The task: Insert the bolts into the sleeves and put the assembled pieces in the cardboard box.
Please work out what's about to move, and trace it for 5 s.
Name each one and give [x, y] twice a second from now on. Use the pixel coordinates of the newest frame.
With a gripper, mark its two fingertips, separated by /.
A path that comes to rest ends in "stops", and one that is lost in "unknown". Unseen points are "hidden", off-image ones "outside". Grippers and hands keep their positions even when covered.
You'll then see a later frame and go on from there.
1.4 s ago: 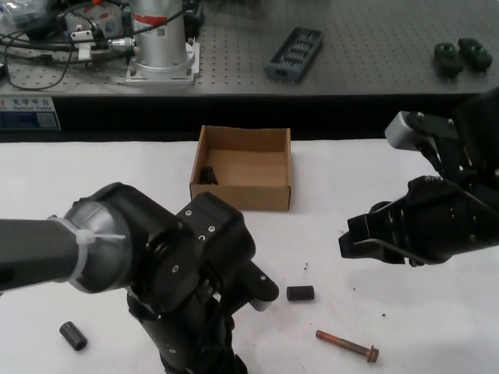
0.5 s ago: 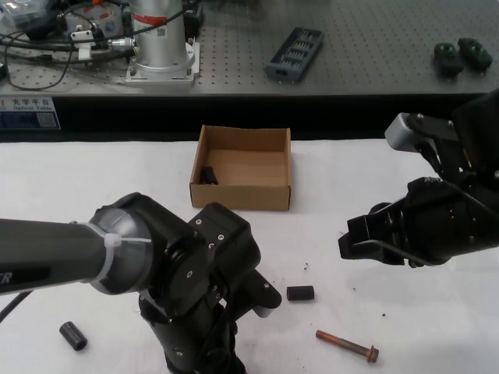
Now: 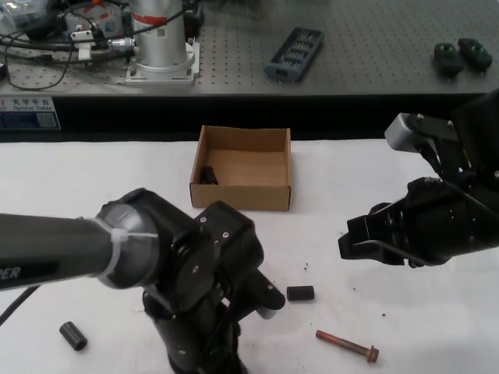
rusty flange bolt: hidden hidden hidden [214, 254] [219, 259] [211, 235] [201, 199] [205, 197] [226, 171] [259, 131] [260, 123]
black cylindrical sleeve: [300, 293] [300, 293] [300, 293] [300, 293] [300, 293] hidden hidden [295, 244] [300, 226] [310, 197] [304, 201]
robot's left gripper: outside [255, 340]/[261, 343] [207, 284]/[212, 284] [207, 274]/[212, 273] [213, 283]/[217, 282] [203, 263]/[207, 263] [183, 214]/[186, 215] [188, 212]/[192, 213] [220, 194]/[224, 194] [259, 145]/[261, 143] [260, 138]/[261, 136]
robot's right gripper: [347, 247]/[364, 248] [364, 268]/[379, 259] [344, 269]/[358, 252] [301, 257]/[312, 238] [294, 295]/[302, 272] [296, 300]/[302, 284] [306, 288]/[309, 282] [276, 252]/[281, 248] [315, 273]/[318, 270] [307, 195]/[309, 189] [298, 203]/[301, 197]

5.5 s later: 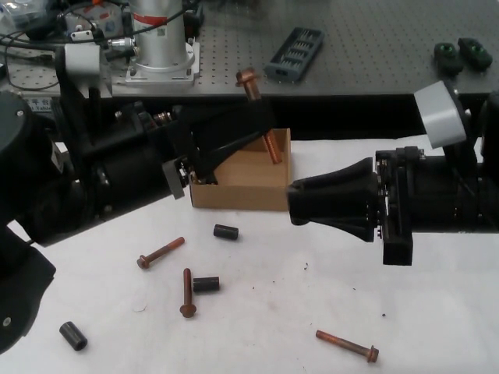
rusty flange bolt: [261, 116] [264, 135] [268, 154] [270, 166] [269, 164] [265, 175] [266, 177] [268, 180] stops
black cylindrical sleeve: [298, 205] [292, 222] [286, 240] [282, 249] [283, 248] [282, 237] [283, 233] [281, 235] [279, 238] [277, 241] [275, 240]
robot's left gripper: [261, 152]/[263, 150] [267, 179]/[270, 178] [267, 179]/[270, 179] [268, 188]/[270, 189] [267, 187]/[270, 187] [266, 198]/[269, 198] [265, 198]/[268, 198] [266, 200]/[269, 200] [270, 207]/[273, 206] [272, 210]/[274, 210] [270, 205]/[273, 205]
robot's right gripper: [295, 201]/[297, 196] [271, 221]/[272, 215] [278, 249]/[280, 243] [279, 247]/[281, 241] [279, 243]/[282, 237] [279, 233]/[281, 227] [280, 230]/[283, 224] [280, 229]/[283, 224] [279, 232]/[282, 226] [273, 237]/[275, 231] [271, 235]/[274, 229]

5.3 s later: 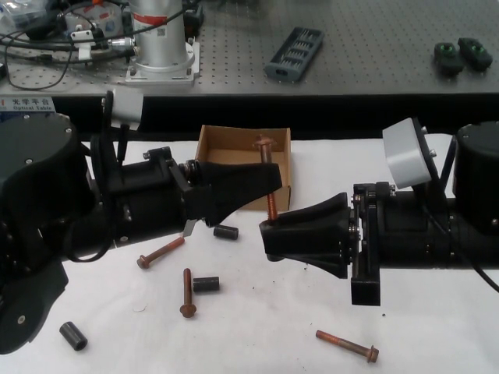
rusty flange bolt: [268, 179] [268, 177] [268, 177] [268, 179] [264, 176] [263, 177] [266, 188] [267, 195] [278, 236] [281, 212] [262, 186]
black cylindrical sleeve: [273, 241] [273, 238] [275, 231] [275, 227] [275, 220] [275, 220] [275, 228] [274, 234] [277, 229] [280, 203] [261, 179]
robot's left gripper: [268, 201]/[270, 201] [268, 199]/[271, 199] [268, 198]/[271, 198] [268, 201]/[270, 201] [266, 200]/[268, 200] [264, 201]/[267, 201] [267, 210]/[270, 210] [267, 220]/[270, 220] [267, 225]/[278, 228] [220, 218]/[232, 217] [151, 245]/[174, 251]
robot's right gripper: [270, 234]/[273, 229] [271, 230]/[273, 224] [271, 227]/[274, 221] [273, 220]/[276, 215] [276, 212]/[280, 208] [275, 211]/[279, 207] [272, 217]/[275, 213] [272, 226]/[275, 222] [275, 223]/[279, 219] [280, 206]/[284, 203] [233, 130]/[238, 131]

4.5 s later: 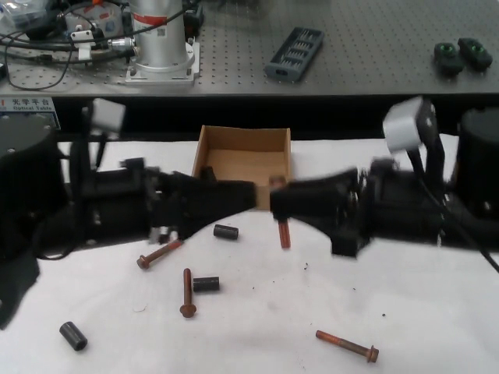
rusty flange bolt: [281, 212] [262, 186] [243, 161] [240, 162] [228, 172] stops
black cylindrical sleeve: [280, 203] [261, 179] [243, 156] [239, 158] [226, 170] [223, 173] stops
robot's left gripper: [220, 218]/[232, 217] [151, 245]/[174, 251] [128, 259]/[140, 262] [133, 266]/[137, 267] [133, 266]/[137, 267] [122, 257]/[143, 276] [118, 273]/[141, 293] stops
robot's right gripper: [280, 206]/[284, 203] [233, 130]/[238, 131] [240, 138]/[246, 140] [236, 151]/[246, 154] [249, 146]/[271, 148] [317, 246]/[330, 242] [321, 334]/[338, 319] [326, 298]/[342, 280] [357, 354]/[369, 332] [347, 343]/[358, 322] [333, 360]/[343, 336]

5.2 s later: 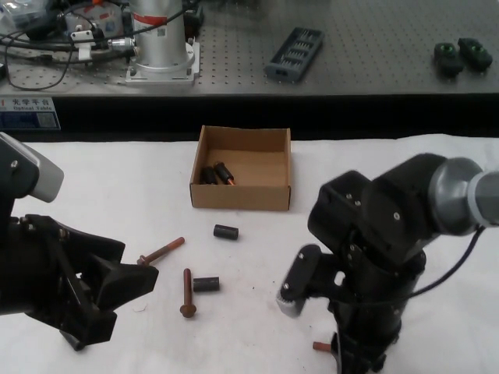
rusty flange bolt: [346, 351] [347, 354] [291, 343] [261, 353] [238, 367] [229, 372] stops
robot's left gripper: [118, 276]/[140, 296] [118, 276]/[140, 296] [110, 273]/[134, 292] [93, 266]/[120, 285] [101, 273]/[125, 296] [131, 340]/outside [195, 331]/[202, 368] [212, 363]/outside outside [238, 370]/outside outside
robot's right gripper: outside/[362, 358] [357, 368]/[358, 363] [301, 347]/[302, 342] [249, 366]/[249, 360] [245, 363]/[252, 329] [235, 243]/[255, 220] [325, 194]/[347, 187] [345, 221]/[366, 215] [345, 221]/[366, 215] [348, 233]/[369, 227] [348, 237]/[361, 234]

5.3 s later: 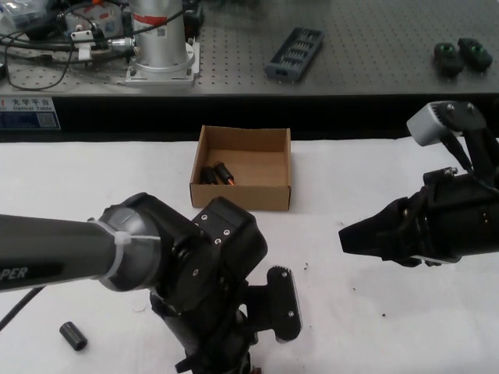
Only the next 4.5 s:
rusty flange bolt: [229, 372] [229, 312] [179, 248] [154, 193] [102, 158] [69, 140] [65, 148] [60, 157] [60, 157] [62, 164]
black cylindrical sleeve: hidden hidden [206, 284] [206, 284] [206, 284] [206, 284] [206, 284] [206, 284] [205, 286] [221, 268]
robot's left gripper: outside [246, 337]/[249, 343] [187, 269]/[192, 272] [156, 196]/[162, 198] [80, 154]/[87, 154] [71, 161]/[78, 161] [60, 165]/[66, 165] [58, 163]/[64, 163] [58, 163]/[64, 163] [60, 175]/[66, 175]
robot's right gripper: [348, 238]/[360, 234] [356, 234]/[369, 229] [329, 260]/[342, 253] [273, 242]/[281, 225] [227, 259]/[235, 235] [226, 278]/[232, 254] [213, 296]/[218, 273] [210, 296]/[217, 276] [212, 295]/[216, 284] [229, 270]/[234, 265]

